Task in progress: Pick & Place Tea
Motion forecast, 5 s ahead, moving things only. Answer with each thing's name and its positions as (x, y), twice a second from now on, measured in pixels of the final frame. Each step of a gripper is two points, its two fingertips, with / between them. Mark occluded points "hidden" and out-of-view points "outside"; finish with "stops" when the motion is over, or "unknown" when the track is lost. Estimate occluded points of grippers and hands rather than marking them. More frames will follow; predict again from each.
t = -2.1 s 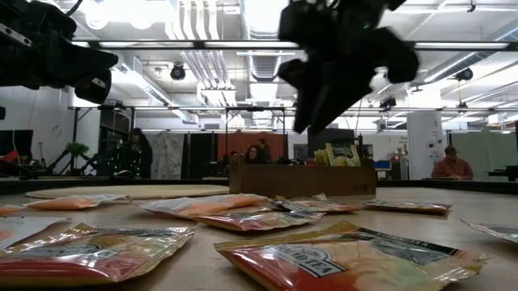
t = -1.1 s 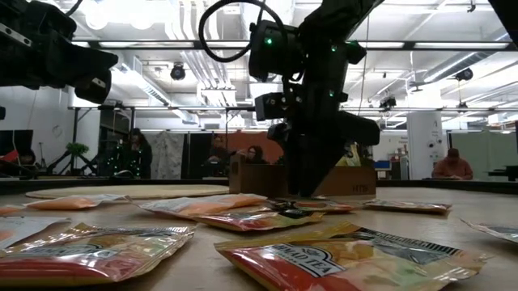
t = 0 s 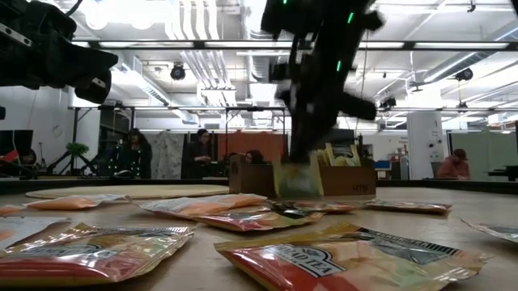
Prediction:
yellow-green tea packet: (298, 177) (324, 87) (349, 116) (343, 124) (345, 135) (345, 149) (345, 154) stops
robot's right gripper: (295, 163)/(295, 163) (324, 77)/(324, 77) (348, 100)/(348, 100) (343, 110)/(343, 110) (344, 119)/(344, 119) (343, 136)/(343, 135) (343, 140)/(343, 140) (347, 139)/(341, 127) (346, 126)/(340, 113) (341, 110)/(340, 108) (332, 123)/(332, 123)

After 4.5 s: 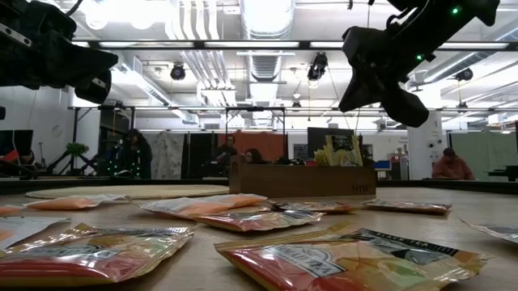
robot's right gripper: (341, 110)/(340, 108) (332, 123)/(332, 123) (338, 141)/(338, 141) (335, 138)/(335, 137) (335, 142)/(335, 142) (335, 143)/(335, 143) (327, 107)/(327, 107) (320, 84)/(320, 84) (312, 55)/(311, 55) (298, 60)/(298, 60) (365, 97)/(351, 98)

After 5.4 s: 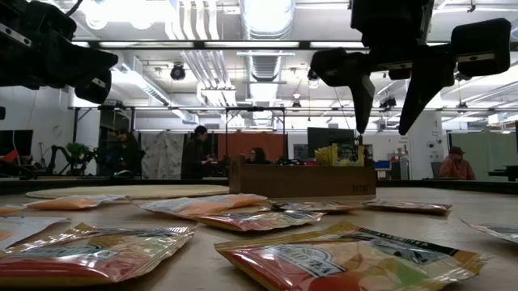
orange-red tea packet: (407, 207) (407, 207) (404, 206) (408, 205) (404, 203) (376, 188) (340, 189) (318, 198) stops
robot's right gripper: (400, 132)/(363, 131) (399, 190)/(358, 185) (382, 200)/(345, 193) (391, 209)/(354, 202) (381, 206)/(372, 205) (357, 187)/(357, 187) (328, 123)/(328, 123) (327, 123)/(326, 123) (346, 152)/(328, 148) (340, 189)/(319, 182) (336, 200)/(317, 193)

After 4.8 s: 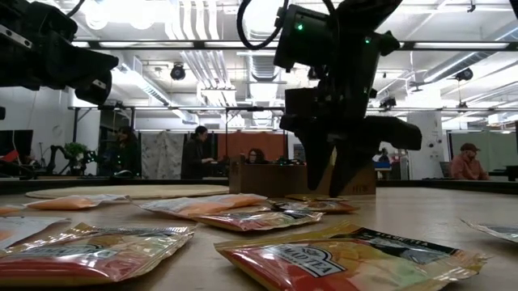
orange-red tea packet: (318, 198) (318, 198) (321, 198) (327, 198) (337, 197) (340, 197) (341, 197) (345, 178) (337, 122) (313, 120) (308, 146)
robot's right gripper: (332, 196)/(314, 189) (327, 201)/(310, 194) (330, 202)/(319, 198) (344, 201)/(325, 195) (356, 199)/(337, 194) (356, 194)/(338, 189) (354, 203)/(344, 200) (351, 172)/(351, 172) (354, 105)/(354, 105) (320, 108)/(320, 108) (311, 136)/(311, 136)

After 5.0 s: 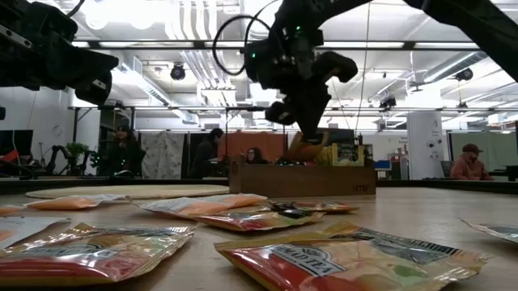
orange-red tea packet: (308, 146) (312, 157) (312, 162) stops
robot's right gripper: (311, 136)/(311, 136) (315, 145)/(315, 145) (315, 148)/(311, 151) (316, 110)/(307, 118) (344, 113)/(332, 121) (330, 158)/(330, 158) (336, 153)/(336, 153) (320, 133)/(317, 134) (306, 158)/(283, 157) (286, 143)/(259, 139) (268, 160)/(240, 154)

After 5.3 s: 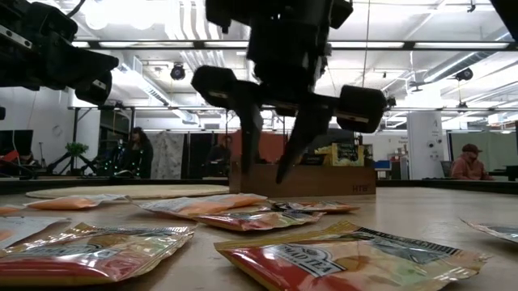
robot's right gripper: (276, 178)/(249, 172) (295, 175)/(270, 172) (289, 183)/(266, 179) (286, 204)/(263, 200) (291, 207)/(275, 204) (281, 204)/(281, 204) (271, 177)/(271, 177) (281, 167)/(262, 163) (301, 187)/(275, 183) (305, 205)/(277, 201) (296, 211)/(290, 210)

